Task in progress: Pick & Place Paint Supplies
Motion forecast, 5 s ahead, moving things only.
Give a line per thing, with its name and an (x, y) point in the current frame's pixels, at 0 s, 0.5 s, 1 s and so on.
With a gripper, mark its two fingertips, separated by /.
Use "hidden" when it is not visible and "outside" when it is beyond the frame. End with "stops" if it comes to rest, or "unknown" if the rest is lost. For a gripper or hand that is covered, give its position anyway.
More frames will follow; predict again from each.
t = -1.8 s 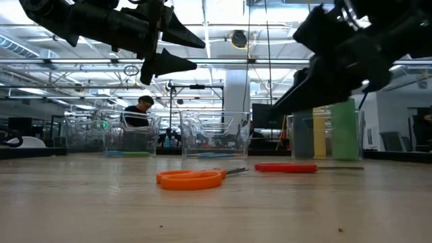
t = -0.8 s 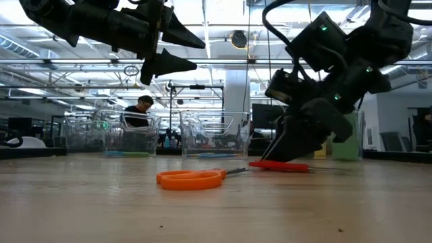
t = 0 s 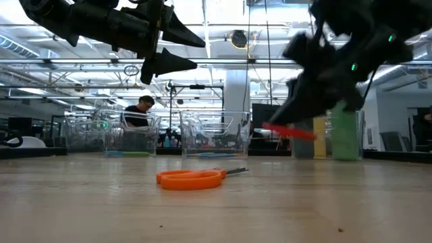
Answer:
red-handled scissors: (304, 134) (302, 97) (297, 93) (297, 92) (294, 88) (294, 88) (294, 88) (294, 88) (295, 89) (297, 91) (298, 93)
robot's left gripper: (198, 64)/(205, 43) (199, 63)/(206, 42) (243, 69)/(252, 43) (270, 88)/(283, 63) (267, 89)/(281, 66) (268, 90)/(282, 64) (268, 90)/(282, 64) (268, 90)/(282, 64) (273, 92)/(288, 67) (289, 104)/(306, 80) (288, 105)/(304, 82)
robot's right gripper: (275, 119)/(275, 119) (278, 79)/(278, 79) (277, 74)/(277, 74) (277, 72)/(277, 72) (275, 69)/(275, 69) (275, 69)/(275, 69) (275, 69)/(275, 69) (275, 69)/(275, 69) (275, 69)/(275, 69) (277, 71)/(277, 71) (277, 72)/(277, 72)

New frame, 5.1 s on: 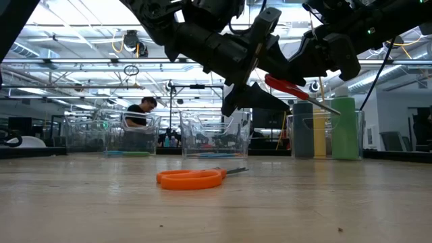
red-handled scissors: (298, 93) (297, 96) (296, 99) (297, 96) (297, 95) (297, 95) (296, 98) (295, 99) (295, 98) (296, 98) (319, 20)
robot's left gripper: (288, 105)/(303, 82) (295, 94)/(299, 86) (295, 93)/(296, 91) (295, 94)/(296, 92) (296, 92)/(297, 90) (296, 92)/(297, 90) (296, 92)/(297, 90) (293, 97)/(295, 95) (293, 97)/(295, 95) (294, 95)/(296, 93) (314, 16)/(315, 13)
robot's right gripper: (277, 73)/(277, 73) (277, 72)/(277, 72) (279, 64)/(279, 64) (306, 47)/(305, 52) (325, 42)/(318, 50) (332, 46)/(326, 52) (360, 11)/(350, 18) outside/(366, 4) (375, 3)/(372, 5) (352, 42)/(352, 42) (345, 54)/(345, 54)

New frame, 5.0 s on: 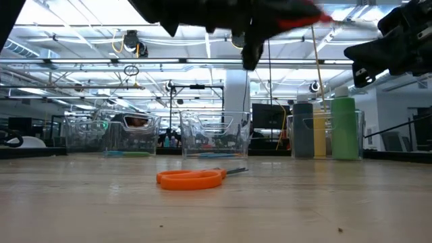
red-handled scissors: (319, 20) hidden hidden hidden hidden hidden (121, 68) (108, 118) (108, 127) (109, 139) (110, 153)
robot's left gripper: (314, 16)/(315, 13) outside outside outside outside outside (121, 63)/(122, 63) (100, 116)/(102, 117) (106, 122)/(108, 123) (101, 119)/(114, 127) (128, 96)/(143, 98)

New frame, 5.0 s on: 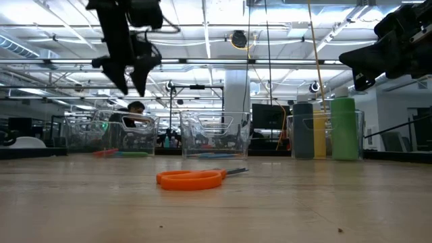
orange-handled scissors: (199, 178) (199, 178) (199, 178) (202, 177) (222, 172) (226, 171) (224, 170) (221, 169) (218, 169) (237, 119) (273, 78)
robot's left gripper: (128, 96)/(143, 98) (174, 54)/(187, 41) (207, 41)/outside (171, 178)/(152, 143) (177, 178)/(175, 166) (201, 130)/(193, 123) (204, 168)/(199, 176) (201, 171)/(198, 176) (195, 177)/(195, 177) (226, 117)/(226, 117) (264, 70)/(264, 70)

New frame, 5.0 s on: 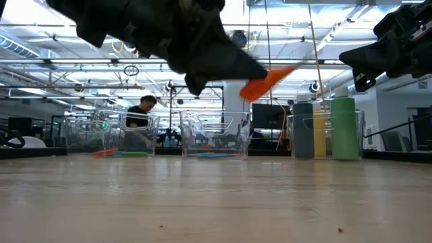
orange-handled scissors: (273, 78) hidden hidden hidden (160, 2) (145, 37) (109, 45) (118, 49) (129, 64) (102, 110) (99, 142)
robot's left gripper: (264, 70)/(264, 70) outside outside outside outside (152, 18)/(152, 18) (110, 43)/(110, 43) (119, 24)/(119, 24) (136, 61)/(136, 61) (108, 106)/(108, 106) (104, 120)/(113, 118)

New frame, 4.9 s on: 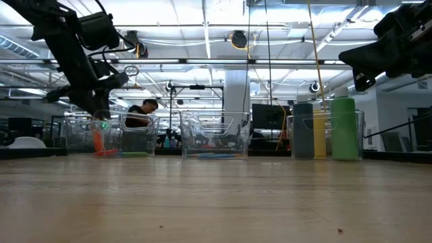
robot's left gripper: (105, 119)/(111, 118) (123, 84)/(135, 72) (124, 68)/(126, 52) (110, 52)/(102, 36) (106, 67)/(97, 52) stops

